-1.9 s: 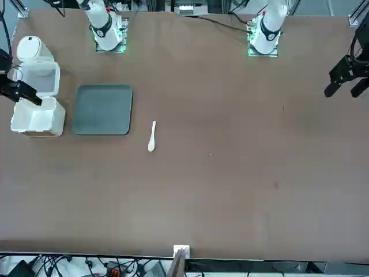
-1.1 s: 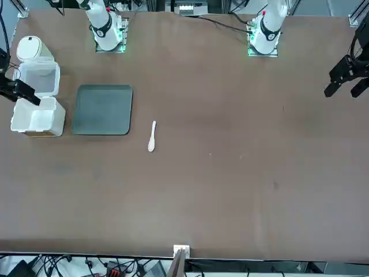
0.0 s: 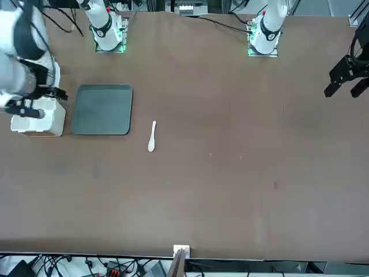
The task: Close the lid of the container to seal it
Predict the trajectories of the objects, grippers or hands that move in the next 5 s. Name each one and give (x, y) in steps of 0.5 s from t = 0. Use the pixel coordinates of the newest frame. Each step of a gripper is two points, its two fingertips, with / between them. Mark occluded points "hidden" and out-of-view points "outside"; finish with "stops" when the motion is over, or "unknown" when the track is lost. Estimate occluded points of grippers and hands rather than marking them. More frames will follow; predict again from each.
left gripper: (67, 98)/(48, 96) (80, 93)/(63, 91) (86, 89)/(72, 87) (88, 87)/(74, 85) (84, 87)/(71, 83) (81, 87)/(69, 82) (77, 87)/(67, 81) (73, 87)/(65, 80) (70, 87)/(64, 78) (67, 86)/(63, 75) (65, 85)/(61, 73)

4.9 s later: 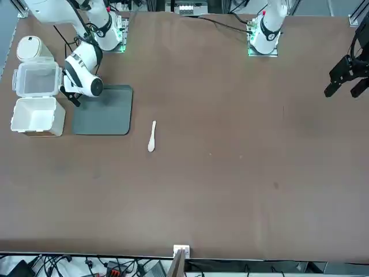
translucent white container lid: (37, 79) (37, 79) (37, 78) (36, 78) (32, 80) (28, 81) (24, 88) (25, 105) (27, 111) stops
left gripper: (65, 85)/(62, 73) (64, 84)/(61, 73) (62, 83)/(59, 72) (61, 83)/(58, 72) (58, 85)/(54, 74) (55, 87)/(50, 76) (52, 89)/(47, 79) (51, 92)/(46, 82) (50, 92)/(44, 82) (48, 93)/(38, 83) (42, 97)/(27, 92)

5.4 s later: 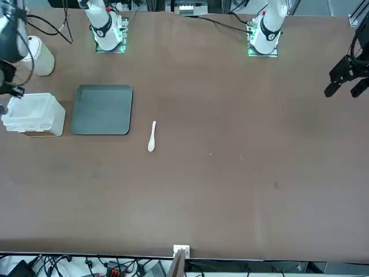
left gripper: (23, 95)/(15, 94) (18, 105)/(13, 104) (24, 110)/(19, 110) (28, 114)/(23, 114) (29, 119)/(24, 118) (28, 120)/(24, 120) (29, 121)/(24, 120) (32, 120)/(27, 121) (35, 118)/(30, 122) (32, 116)/(21, 118) (29, 114)/(10, 114)

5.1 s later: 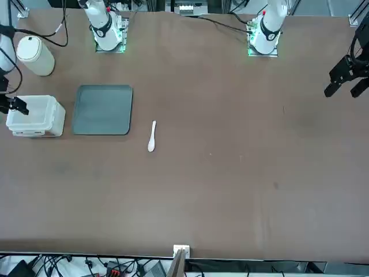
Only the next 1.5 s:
left gripper: (28, 113)/(7, 113) (24, 109)/(2, 108) (18, 102)/(0, 101) (22, 92)/(0, 89)

